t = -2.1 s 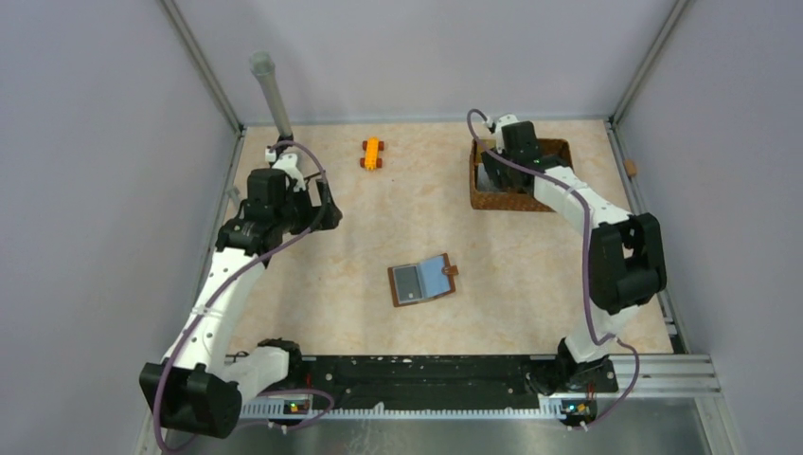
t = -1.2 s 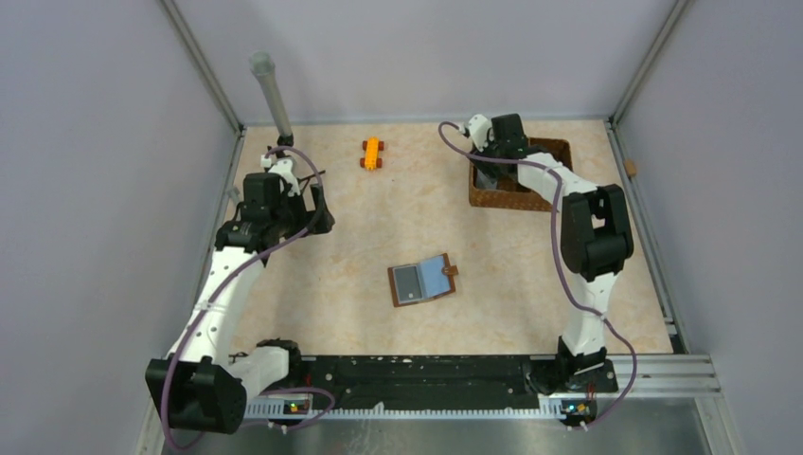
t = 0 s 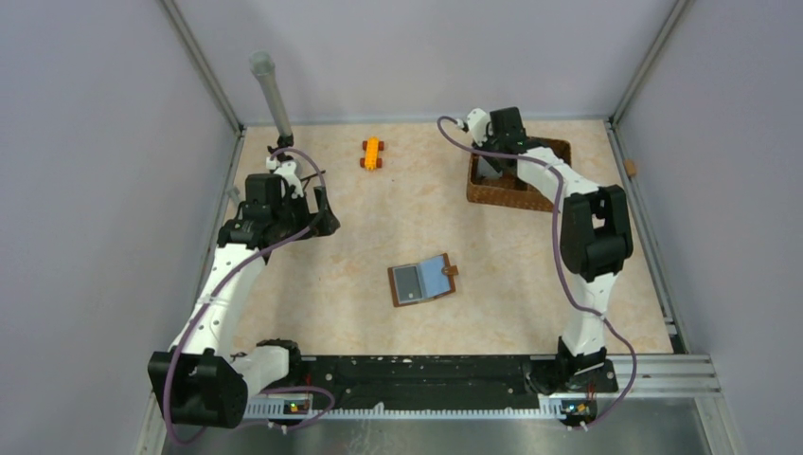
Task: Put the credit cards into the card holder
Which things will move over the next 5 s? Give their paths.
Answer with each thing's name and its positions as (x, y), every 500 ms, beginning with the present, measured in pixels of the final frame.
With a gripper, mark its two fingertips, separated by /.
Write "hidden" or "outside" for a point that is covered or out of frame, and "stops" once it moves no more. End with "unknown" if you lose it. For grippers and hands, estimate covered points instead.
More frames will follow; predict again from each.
silver credit card: (489, 167) (491, 159) hidden hidden (440, 220) (418, 265) (412, 258) (417, 249) (426, 269) (427, 276) (425, 280)
robot's left gripper: (304, 229)/(336, 223) (305, 229)/(337, 224) (307, 230)/(339, 226) (339, 228)/(366, 229) (391, 239)/(409, 251) (415, 276)/(415, 276) (413, 266)/(413, 266) (394, 263)/(411, 265) (383, 290)/(399, 284) (386, 294)/(398, 289) (392, 291)/(398, 289)
robot's right gripper: (495, 161)/(499, 157) (496, 160)/(496, 160) (500, 140)/(500, 140) (494, 140)/(494, 139) (443, 230)/(443, 230) (427, 258)/(428, 256) (416, 262)/(420, 255) (421, 252)/(421, 252) (430, 277)/(430, 277) (430, 280)/(431, 280) (426, 284)/(426, 284)

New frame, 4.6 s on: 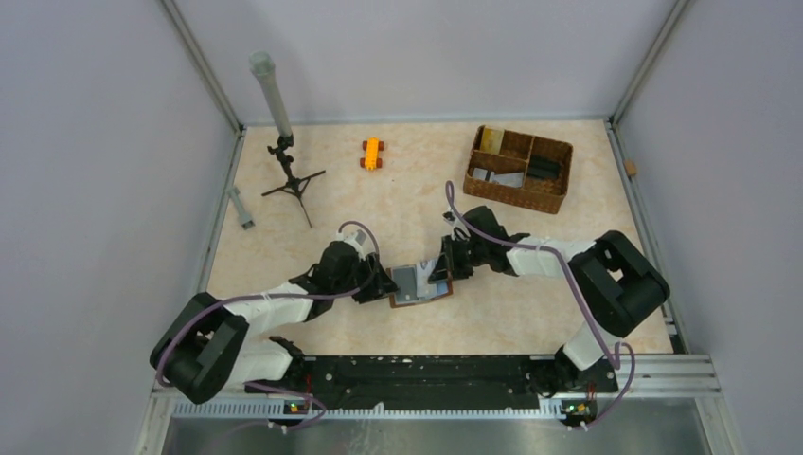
silver credit card: (428, 278) (424, 280) (424, 282) (426, 284) (428, 284) (427, 284) (421, 285) (418, 287) stops
robot's right gripper: (430, 281)/(430, 281) (426, 285)/(426, 285) (425, 288)/(425, 288) (430, 288)/(431, 288) (434, 290)/(434, 290) (434, 291)/(434, 291) (426, 290)/(426, 290) (419, 289)/(425, 290) (422, 288)/(433, 288) (417, 289)/(424, 289) (408, 279)/(425, 277)

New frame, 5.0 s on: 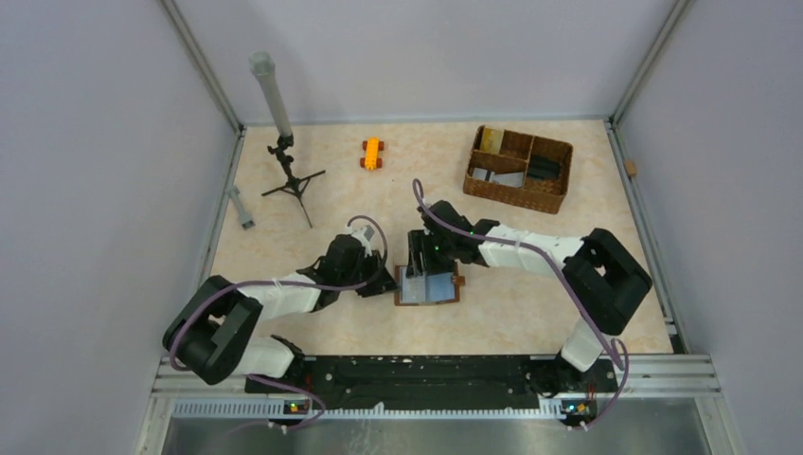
brown wicker basket: (518, 170) (518, 170) (518, 170) (518, 170) (510, 184) (501, 198) (494, 210) stops
gold credit card: (492, 141) (492, 141) (492, 141) (492, 141) (484, 153) (477, 166) (470, 177) (470, 178) (471, 177) stops
robot's left gripper: (394, 287)/(399, 286) (369, 268)/(389, 261) (347, 254)/(368, 246) (345, 255)/(366, 248) (347, 258)/(368, 252) (350, 257)/(370, 253) (337, 250)/(366, 245) (305, 214)/(338, 208) (290, 217)/(323, 209) (292, 221)/(324, 212) (296, 222)/(327, 214)
robot's right gripper: (408, 274)/(426, 272) (487, 197)/(506, 199) (518, 181)/(533, 183) (524, 182)/(525, 182) (519, 198)/(519, 198) (495, 223)/(499, 224) (486, 191)/(515, 193) (482, 175)/(507, 163) (475, 171)/(495, 156) (477, 163)/(488, 153) (478, 161)/(479, 160)

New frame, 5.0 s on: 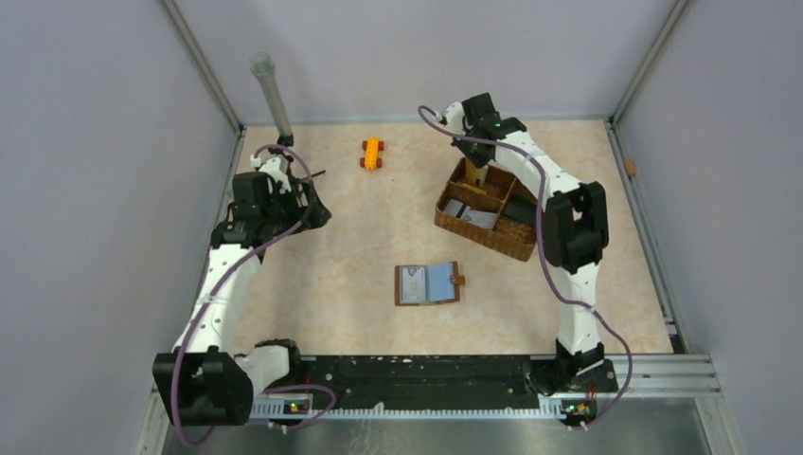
gold credit card: (474, 172) (476, 168) (480, 150) (475, 151) (448, 188) (415, 248) (401, 267) (387, 294) (392, 290) (396, 287) (399, 286)
robot's left gripper: (297, 222)/(328, 214) (299, 222)/(330, 215) (301, 223)/(331, 215) (306, 221)/(335, 215) (366, 226)/(389, 233) (402, 255)/(409, 264) (405, 269)/(405, 269) (388, 299)/(388, 299) (392, 295)/(392, 295) (399, 289)/(399, 289) (402, 287)/(402, 287)
robot's right gripper: (478, 161)/(479, 160) (477, 162)/(477, 162) (484, 146)/(484, 146) (487, 145)/(488, 145) (451, 186)/(451, 185) (419, 251)/(419, 251) (414, 257)/(417, 247) (440, 277)/(456, 271) (453, 293)/(468, 295) (455, 290)/(464, 292) (450, 287)/(464, 290)

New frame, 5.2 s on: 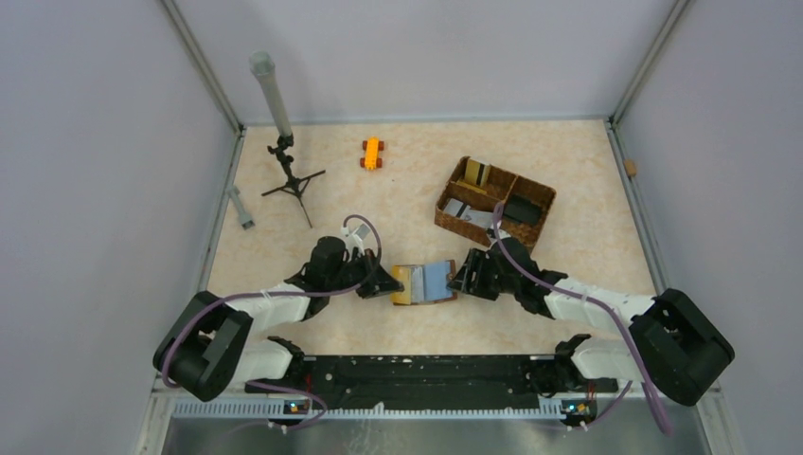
gold credit card: (400, 285) (401, 285) (405, 284) (408, 284) (411, 283) (415, 282) (417, 282) stops
robot's left gripper: (403, 286)/(403, 286) (404, 286)/(404, 286) (405, 285)/(405, 285) (413, 286)/(413, 286) (416, 282)/(416, 282) (419, 283)/(419, 283) (420, 283)/(420, 283) (422, 283)/(422, 283) (421, 284)/(421, 284) (422, 284)/(425, 282) (408, 281)/(423, 274)

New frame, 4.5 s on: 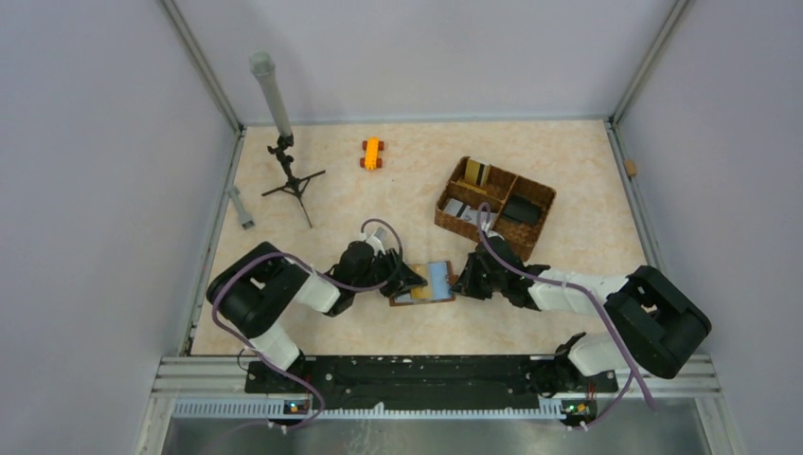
robot's left gripper: (421, 284)/(426, 281) (407, 281)/(422, 275) (415, 283)/(427, 279) (424, 282)/(436, 278) (422, 279)/(439, 275) (385, 276)/(405, 271) (383, 288)/(396, 285) (385, 287)/(396, 285) (389, 287)/(397, 285) stops
robot's right gripper: (453, 289)/(453, 290) (453, 289)/(453, 289) (453, 289)/(453, 289) (453, 289)/(453, 289) (457, 287)/(461, 288) (454, 280)/(460, 281) (446, 284)/(450, 285) (446, 285)/(451, 286) (441, 283)/(443, 283) (436, 282)/(438, 283) (426, 280)/(429, 279)

